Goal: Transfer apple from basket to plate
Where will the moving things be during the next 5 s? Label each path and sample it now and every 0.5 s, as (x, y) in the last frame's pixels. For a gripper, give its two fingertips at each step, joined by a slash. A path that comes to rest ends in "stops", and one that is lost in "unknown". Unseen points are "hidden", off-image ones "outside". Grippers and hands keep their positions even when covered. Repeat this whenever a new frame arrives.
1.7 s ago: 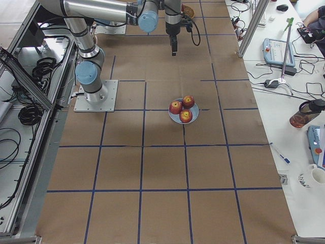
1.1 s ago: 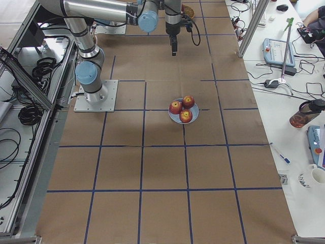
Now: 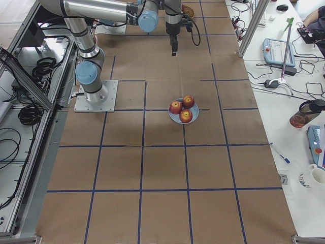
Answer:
red-yellow apple: (180, 9) (180, 9) (180, 9) (180, 9) (180, 9) (183, 10) (186, 10) (185, 24) (184, 40) (182, 50) (182, 51)
robot's left gripper: outside (178, 1)/(176, 7) (181, 9)/(179, 14) (181, 12)/(179, 18) (179, 15)/(178, 20) (181, 14)/(180, 18) (187, 10)/(186, 14) (187, 30)/(187, 34) (184, 48)/(185, 52) (182, 50)/(182, 55) (181, 50)/(181, 55)

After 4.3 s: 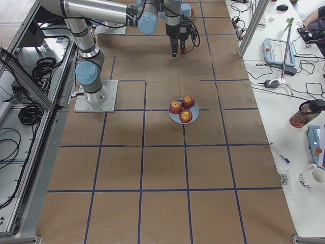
red-yellow apple: (183, 49) (182, 51) (181, 51) (181, 51) (181, 51) (181, 51) (181, 51) (181, 51) (181, 51) (184, 54) (188, 56)
robot's left gripper: (183, 49)/(183, 54) (181, 50)/(181, 55) (182, 46)/(182, 54) (182, 22)/(181, 30) outside outside outside stops
robot's right gripper: (173, 47)/(174, 57) (173, 47)/(174, 57) (173, 47)/(175, 57) (175, 46)/(177, 55) (179, 41)/(180, 51) (181, 37)/(181, 46) (181, 41)/(181, 49) (182, 47)/(182, 55) (182, 50)/(183, 57) (186, 50)/(186, 55) (190, 50)/(192, 56)

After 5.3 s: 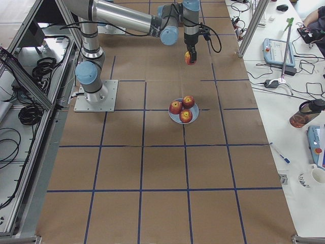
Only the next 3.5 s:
red-yellow apple: (190, 58) (187, 76) (186, 89) (185, 94) (185, 99) (184, 103) stops
robot's right gripper: (190, 58)/(192, 63) (189, 76)/(191, 82) (184, 90)/(186, 98) (183, 97)/(185, 104) (183, 102)/(184, 109) (184, 98)/(186, 109) (188, 80)/(191, 91) (180, 51)/(181, 62)

